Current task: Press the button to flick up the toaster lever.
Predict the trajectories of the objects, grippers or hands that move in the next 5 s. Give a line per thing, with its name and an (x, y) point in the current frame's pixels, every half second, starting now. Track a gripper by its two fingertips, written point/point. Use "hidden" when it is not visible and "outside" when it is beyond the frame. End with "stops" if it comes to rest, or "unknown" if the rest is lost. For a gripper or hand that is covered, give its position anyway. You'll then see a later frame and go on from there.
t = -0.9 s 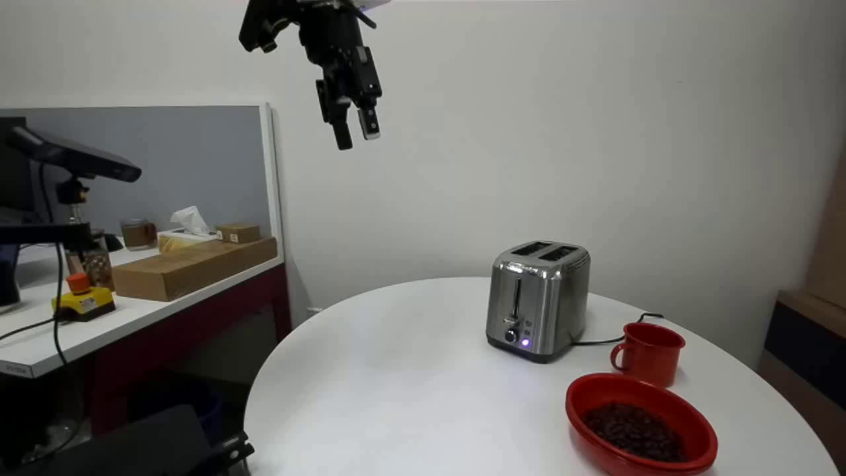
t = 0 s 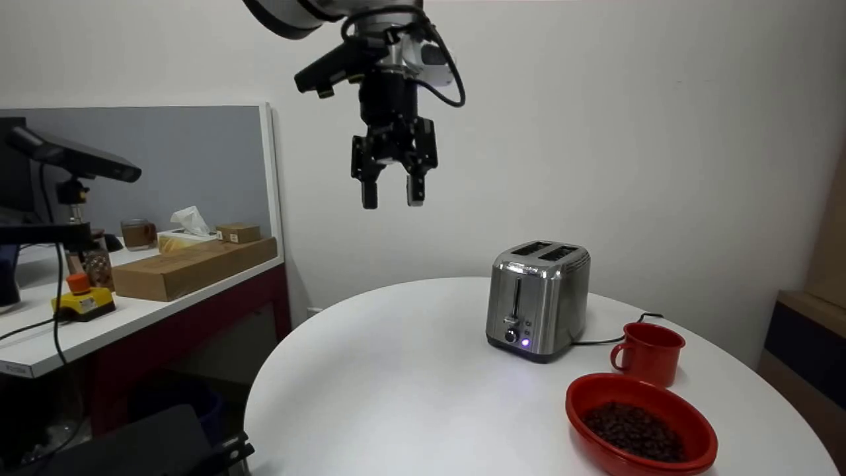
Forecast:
gripper: (416, 207)/(375, 209) (489, 260)/(435, 257) (539, 309)/(483, 301) (557, 339)/(502, 328) (565, 358)/(512, 346) (570, 362)/(518, 352) (565, 362)/(517, 354) (569, 360)/(522, 352) stops

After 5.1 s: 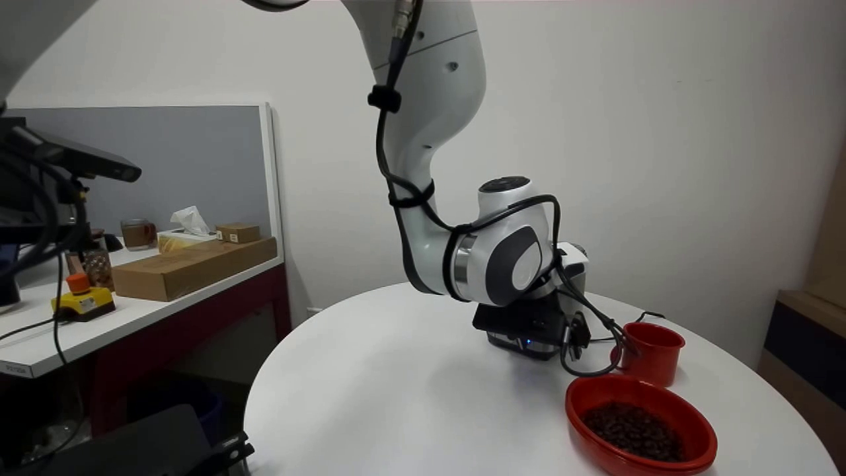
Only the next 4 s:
gripper: (571, 358)/(525, 347) (571, 358)/(525, 347) (575, 359)/(528, 347) (571, 359)/(525, 346) (572, 359)/(526, 345) (571, 363)/(526, 348) (572, 360)/(526, 344) (564, 376)/(519, 358) (525, 384)/(484, 356)

